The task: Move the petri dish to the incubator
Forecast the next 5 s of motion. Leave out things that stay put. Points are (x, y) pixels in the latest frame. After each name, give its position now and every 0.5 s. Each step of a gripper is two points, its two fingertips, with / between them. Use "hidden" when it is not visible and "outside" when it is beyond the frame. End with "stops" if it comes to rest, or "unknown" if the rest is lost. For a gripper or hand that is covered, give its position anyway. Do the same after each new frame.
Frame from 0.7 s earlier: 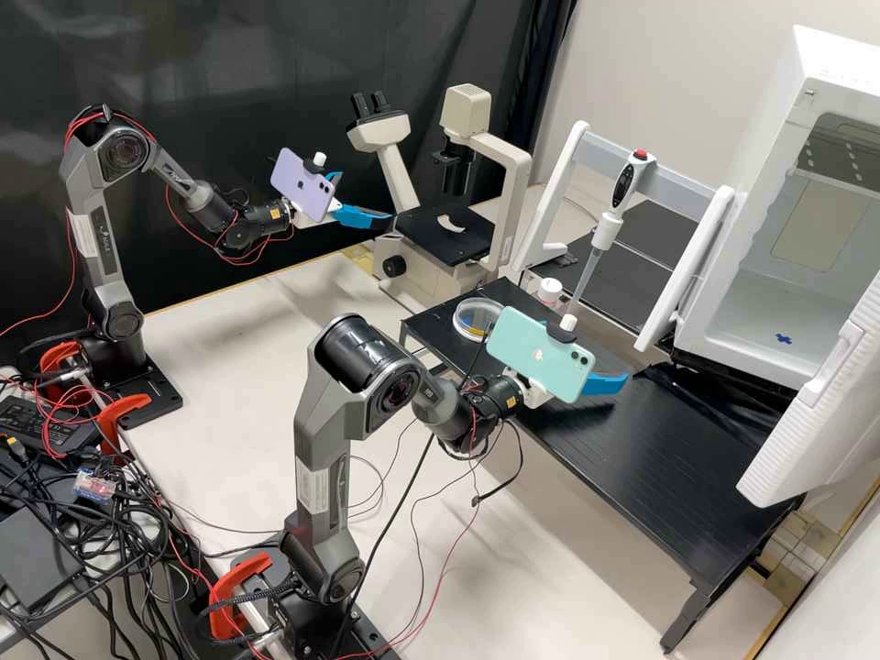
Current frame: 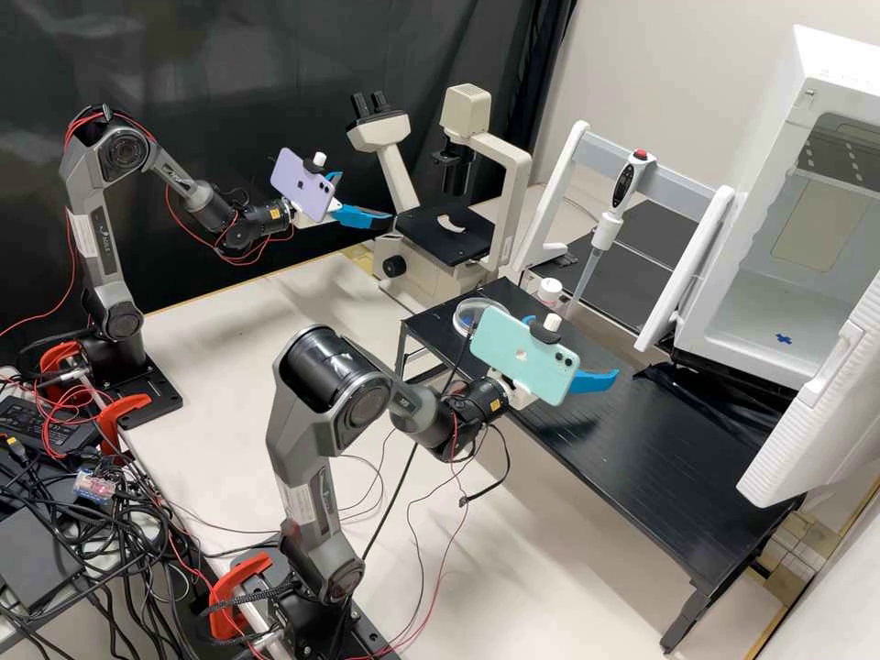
clear petri dish: (478, 319) (478, 319) (478, 319) (478, 319) (478, 319) hidden hidden hidden hidden (714, 353) (771, 334)
robot's right gripper: (617, 377)/(545, 326) (556, 330)/(478, 292) (524, 326)/(446, 296) (519, 326)/(459, 305) (516, 325)/(467, 308) (517, 325)/(469, 307) (521, 327)/(472, 309) (585, 374)/(539, 341) (677, 413)/(632, 365) (737, 377)/(688, 331) (814, 351)/(764, 306)

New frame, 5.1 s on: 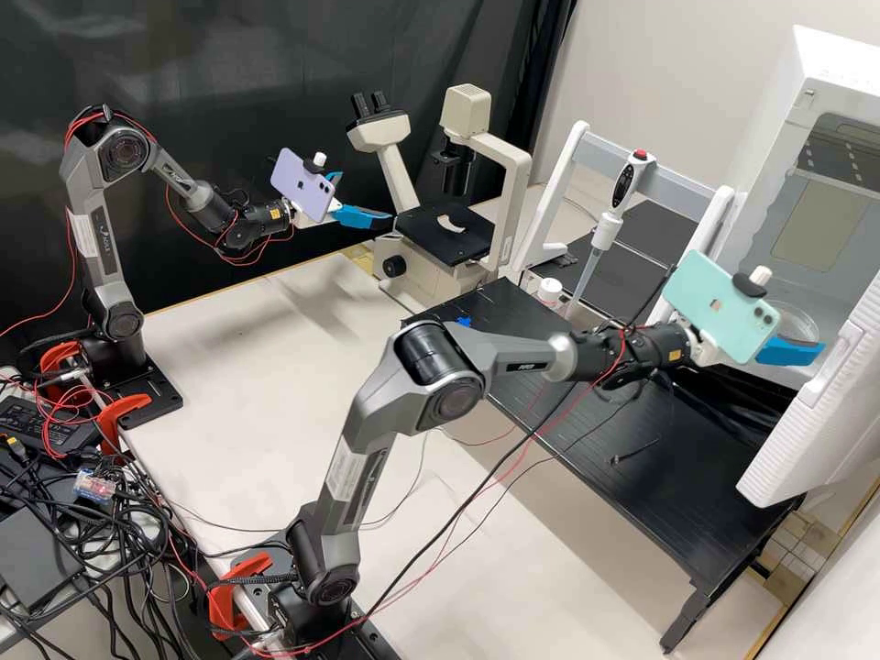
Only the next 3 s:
robot's right gripper: (823, 348)/(773, 304) (834, 337)/(784, 299) (817, 351)/(769, 316) (818, 373)/(746, 318) (806, 386)/(734, 328) (783, 422)/(715, 351) (689, 451)/(622, 382)

